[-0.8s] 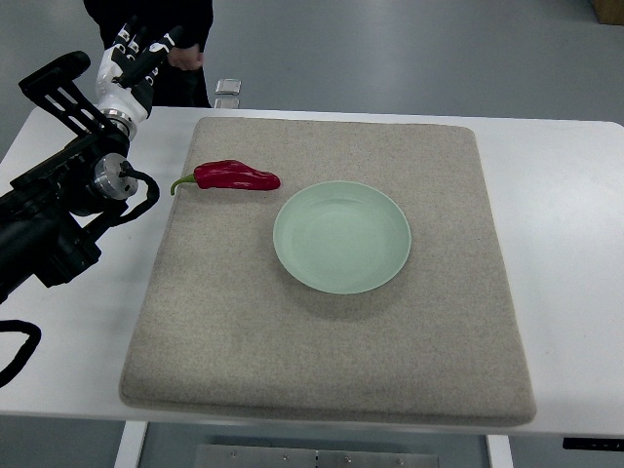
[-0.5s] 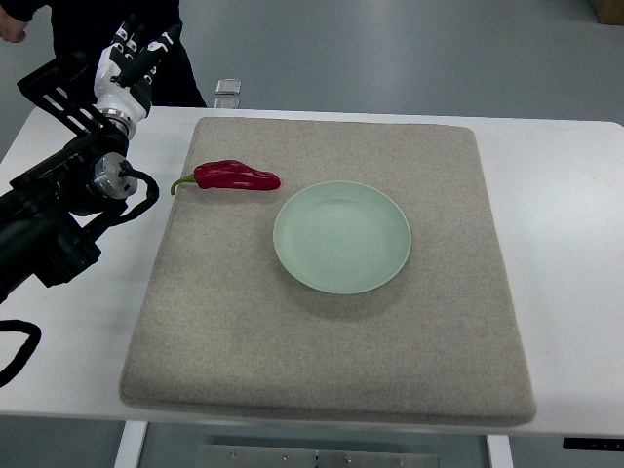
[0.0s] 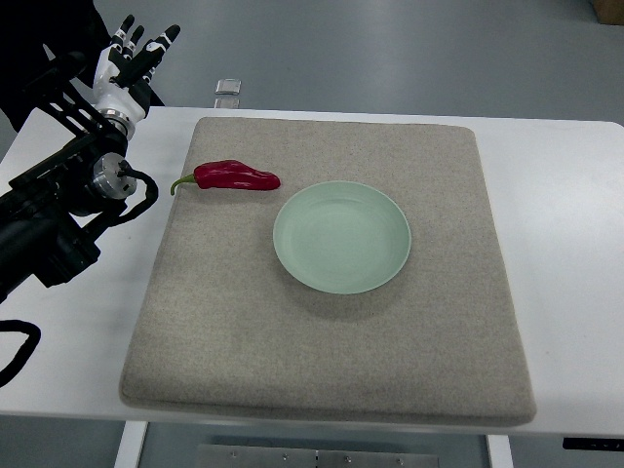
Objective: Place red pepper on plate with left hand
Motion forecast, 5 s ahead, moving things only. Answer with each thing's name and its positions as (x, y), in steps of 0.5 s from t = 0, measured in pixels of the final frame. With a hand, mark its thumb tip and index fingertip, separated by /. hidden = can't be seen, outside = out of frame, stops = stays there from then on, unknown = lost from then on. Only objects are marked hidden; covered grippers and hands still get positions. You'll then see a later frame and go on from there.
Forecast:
left robot hand: (176, 27)/(131, 17) (175, 27)/(130, 16) (182, 36)/(140, 26) (192, 68)/(163, 45) (203, 115)/(196, 70) (214, 162)/(228, 95) (215, 183)/(237, 108) (224, 187)/(246, 123) (233, 187)/(254, 134) (233, 185)/(254, 139) (232, 187)/(253, 145)

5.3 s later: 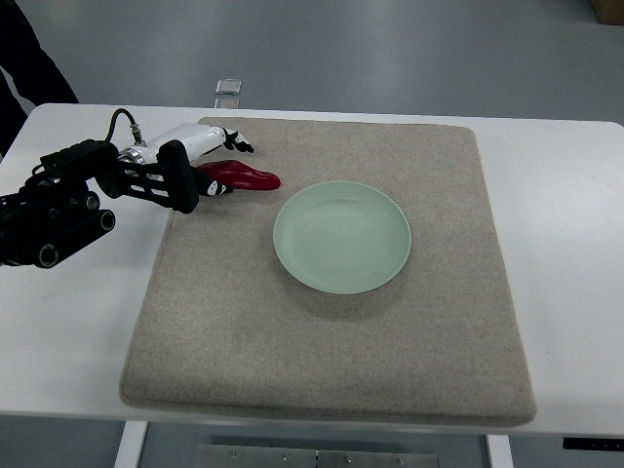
red pepper: (232, 176) (232, 176) (232, 176) (233, 176) (236, 174) (238, 173) (306, 168) (332, 202) (347, 220) (348, 224) (353, 226)
left robot hand: (231, 190)/(253, 150) (231, 189)/(251, 154) (232, 188)/(250, 157) (234, 185)/(250, 158) (237, 182)/(250, 159) (240, 179)/(251, 161) (306, 176)/(321, 156) (332, 209)/(351, 192) (347, 229)/(367, 213) (347, 232)/(368, 216) (338, 238)/(379, 203)

